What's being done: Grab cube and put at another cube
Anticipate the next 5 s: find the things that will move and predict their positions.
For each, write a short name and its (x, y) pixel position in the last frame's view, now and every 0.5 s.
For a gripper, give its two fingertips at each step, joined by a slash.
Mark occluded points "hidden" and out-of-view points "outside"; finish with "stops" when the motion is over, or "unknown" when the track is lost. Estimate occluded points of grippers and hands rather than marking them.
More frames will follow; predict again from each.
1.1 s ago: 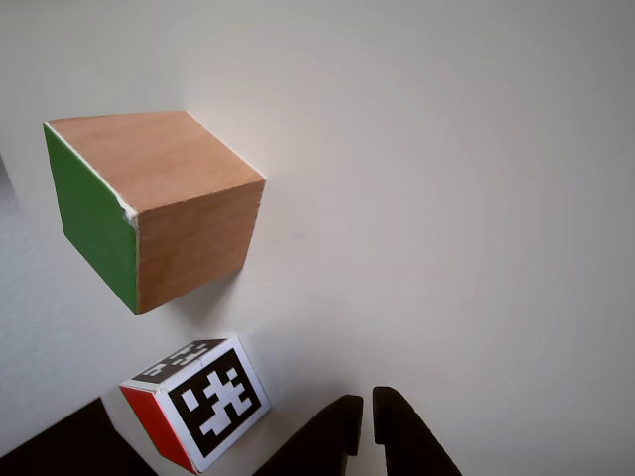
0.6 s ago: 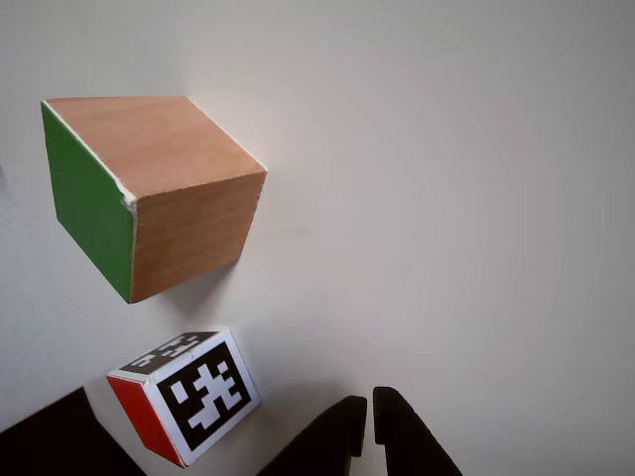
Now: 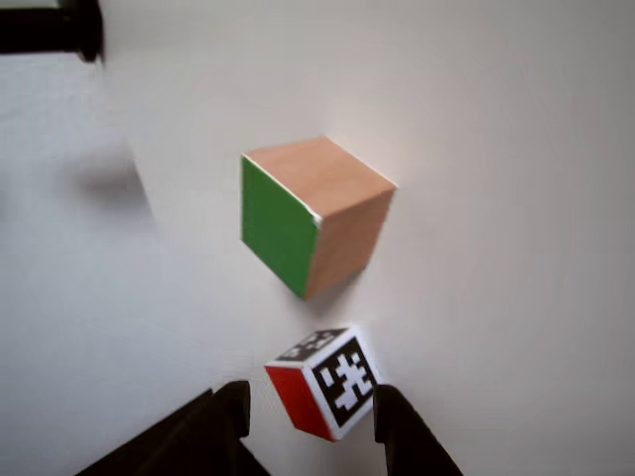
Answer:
wooden cube with green top: (314, 211) (365, 219) (321, 243) (276, 312) (267, 392) (260, 436) (265, 412) (266, 406) stops
black robot gripper: (242, 382)/(381, 386) (225, 380)/(381, 383) (182, 383)/(382, 381) (127, 392)/(382, 381) (118, 394)/(382, 382) (141, 389)/(385, 382) (156, 387)/(384, 382) stops

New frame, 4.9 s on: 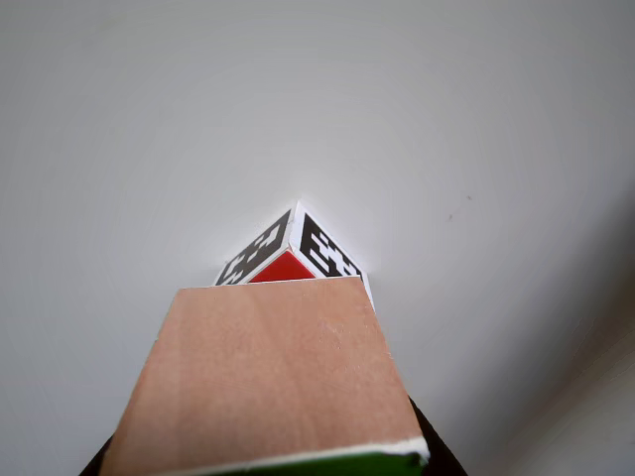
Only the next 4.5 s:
wooden cube with green top: (266, 406) (266, 405) (270, 387) (274, 370) (291, 339) (331, 290) (341, 328) (220, 407) (98, 466) (89, 462)
black robot gripper: (159, 387)/(384, 382) (159, 387)/(384, 382) (143, 389)/(384, 381) (128, 391)/(385, 380) (135, 389)/(384, 380) (174, 384)/(382, 382) (272, 385)/(380, 386) (356, 396)/(380, 387) stops

